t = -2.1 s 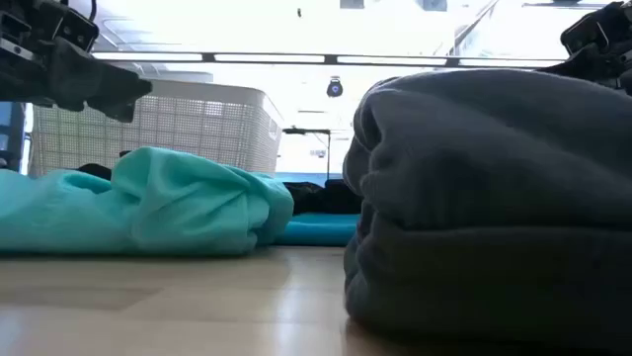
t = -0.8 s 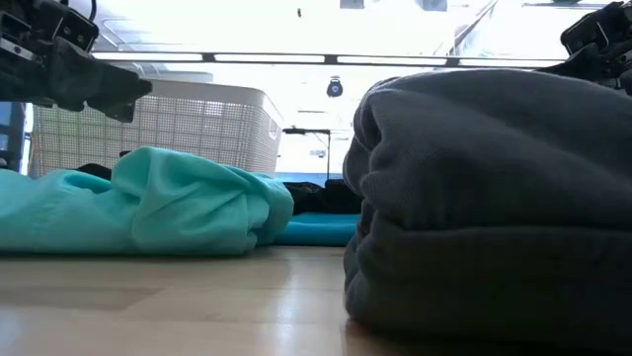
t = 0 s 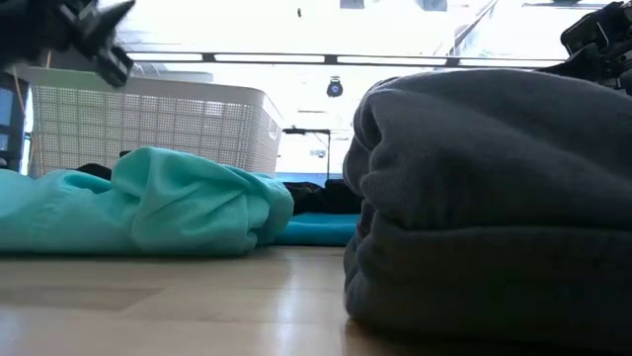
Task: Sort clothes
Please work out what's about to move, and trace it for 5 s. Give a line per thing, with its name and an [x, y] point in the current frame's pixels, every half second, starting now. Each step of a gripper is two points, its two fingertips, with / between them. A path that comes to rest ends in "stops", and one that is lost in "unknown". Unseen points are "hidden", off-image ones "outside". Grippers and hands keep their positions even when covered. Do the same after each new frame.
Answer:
small black garment: [107, 194] [107, 194] [106, 194] [108, 193] [151, 161] [251, 56] [200, 77] hidden hidden hidden hidden
mint green shorts: [140, 208] [140, 208] [140, 208] [142, 208] [151, 208] stops
robot's left gripper: outside [103, 105]/[105, 99] [122, 182]/[143, 164] [106, 240]/[125, 236] [167, 177]/[167, 177] outside [218, 15]/[218, 15] [166, 98]/[177, 98] [199, 52]/[209, 45] outside [162, 83]/[150, 73]

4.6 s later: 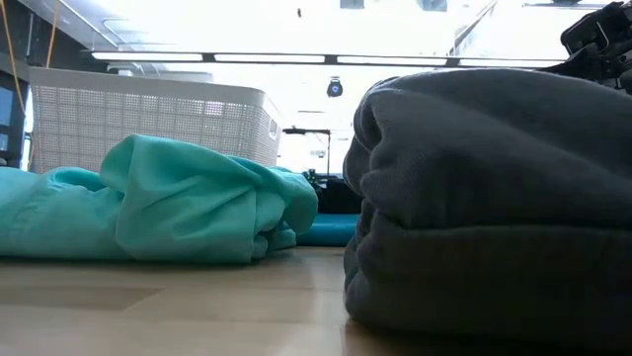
mint green shorts: [154, 208] [154, 208] [158, 210] [164, 213] [181, 178] [207, 117] [272, 101] [291, 70] [310, 39] [327, 14] [352, 11]
robot's left gripper: outside [160, 109]/[142, 98] [168, 214]/[128, 210] [194, 237]/[157, 244] [163, 236]/[160, 236] [275, 54]/[274, 53] [310, 30]/[310, 30] outside outside outside outside
robot's right gripper: [511, 99]/[511, 99] [511, 99]/[511, 99] [512, 98]/[511, 98] [511, 99]/[511, 99] [502, 87]/[502, 87] [504, 22]/[504, 22] outside outside outside outside outside

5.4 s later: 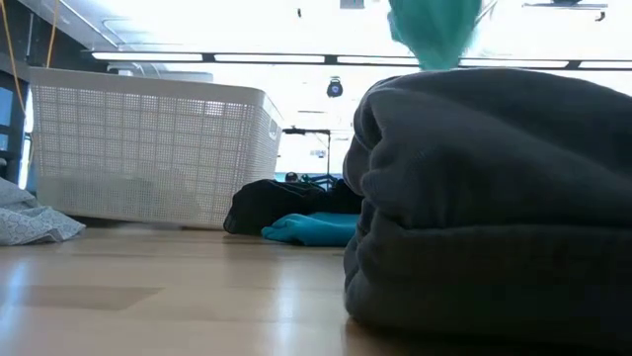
pale blue patterned shirt: [18, 217] [18, 217] [18, 217] [18, 217] [18, 217] [24, 189] [121, 140] [248, 100] [230, 70] [195, 84] [238, 50]
robot's left gripper: outside outside outside [126, 5]/outside outside outside outside outside outside outside outside
robot's right gripper: outside [465, 124]/[470, 122] [445, 58]/[457, 63] outside outside outside outside outside outside outside outside

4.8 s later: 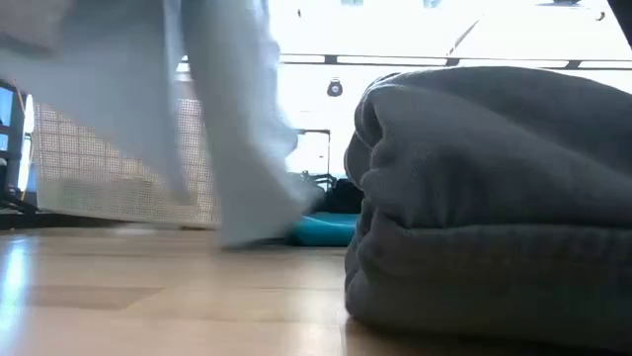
pale blue patterned shirt: [168, 77] [344, 10] [489, 59] hidden hidden hidden hidden hidden hidden hidden hidden
robot's right gripper: outside outside [443, 34]/[443, 34] [479, 178]/[487, 178] [443, 83]/[463, 87] [452, 112]/[473, 114] [470, 206]/[493, 207] [434, 85]/[451, 94] outside/[598, 3] outside [545, 186]/[510, 208]

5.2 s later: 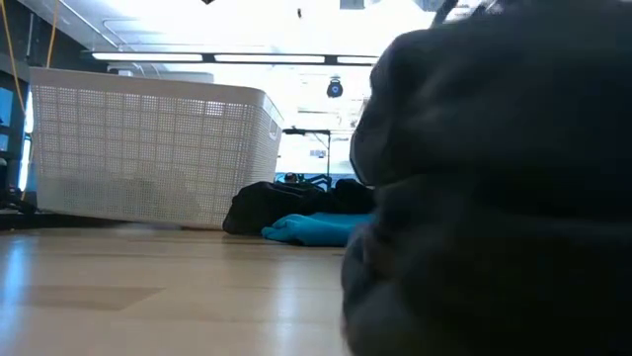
thick dark grey garment: [509, 193] [490, 168] [479, 145] [490, 132] [518, 127] [533, 127] [489, 104] [335, 26] [210, 84] [164, 141] [168, 143]
robot's left gripper: outside outside outside [329, 108]/[319, 80] [441, 166]/[447, 143] [488, 138]/[493, 128] outside outside [198, 2]/[198, 2] [167, 128]/[168, 129] [188, 85]/[202, 79]
robot's right gripper: [621, 288]/[546, 285] [594, 279]/[591, 279] [451, 17]/[451, 18] [433, 15]/[433, 15] [436, 14]/[436, 14] [450, 33]/[450, 35] outside/[472, 10] outside outside outside outside/[556, 15]

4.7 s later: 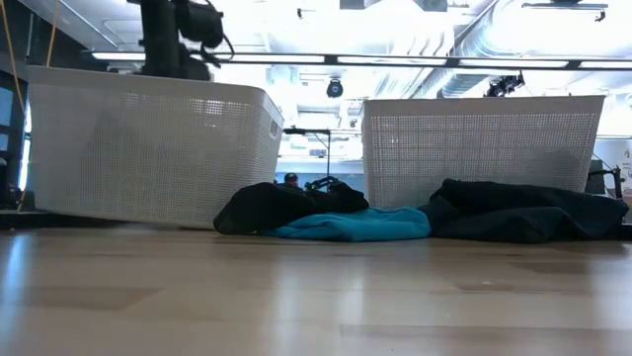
white garment: hidden hidden hidden hidden [588, 111] [448, 105] [454, 88] [505, 69] hidden hidden hidden
robot's left gripper: [165, 126]/[172, 126] [204, 60]/[218, 50] [167, 69]/[181, 70] [187, 65]/[201, 59] [226, 10]/outside [228, 8]/outside [230, 6]/outside [229, 7]/outside outside outside outside
robot's right gripper: outside outside outside outside outside outside outside outside [432, 22]/[432, 22] [472, 151]/[475, 151] [456, 108]/[469, 111]

